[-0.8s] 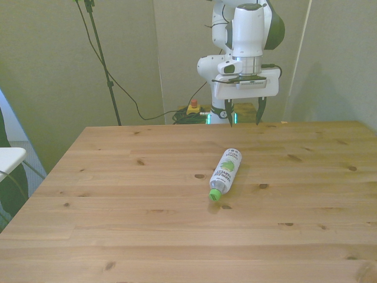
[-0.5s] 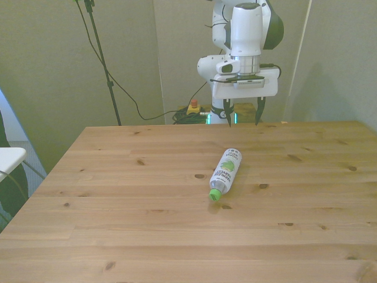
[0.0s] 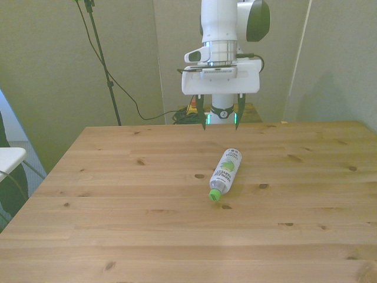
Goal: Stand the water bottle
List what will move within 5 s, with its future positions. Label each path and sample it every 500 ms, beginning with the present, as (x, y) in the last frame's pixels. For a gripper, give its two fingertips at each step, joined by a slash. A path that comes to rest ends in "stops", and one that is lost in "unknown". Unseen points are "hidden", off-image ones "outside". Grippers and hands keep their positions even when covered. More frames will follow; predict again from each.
white bottle with green cap: (226, 173) (226, 173) (226, 173) (226, 173) (225, 172) (226, 170) (224, 165) (195, 155) (166, 146) (167, 174) (168, 202)
robot gripper: (204, 130)/(236, 130) (196, 166)/(230, 169) (199, 182)/(231, 187) (202, 196)/(231, 202) (206, 197)/(227, 201) (211, 195)/(225, 198) (207, 177)/(221, 180) (173, 148)/(186, 154) (140, 119)/(151, 127) (144, 143)/(155, 153) (148, 167)/(158, 180)

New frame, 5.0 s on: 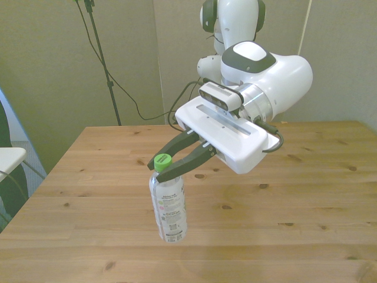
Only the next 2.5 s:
white bottle with green cap: (168, 202) (168, 213) (167, 224) (165, 231) stops
robot gripper: (148, 167)/(158, 180) (148, 180)/(156, 193) (147, 192)/(155, 206) (145, 200)/(154, 217) (154, 180)/(172, 203) (162, 165)/(186, 192)

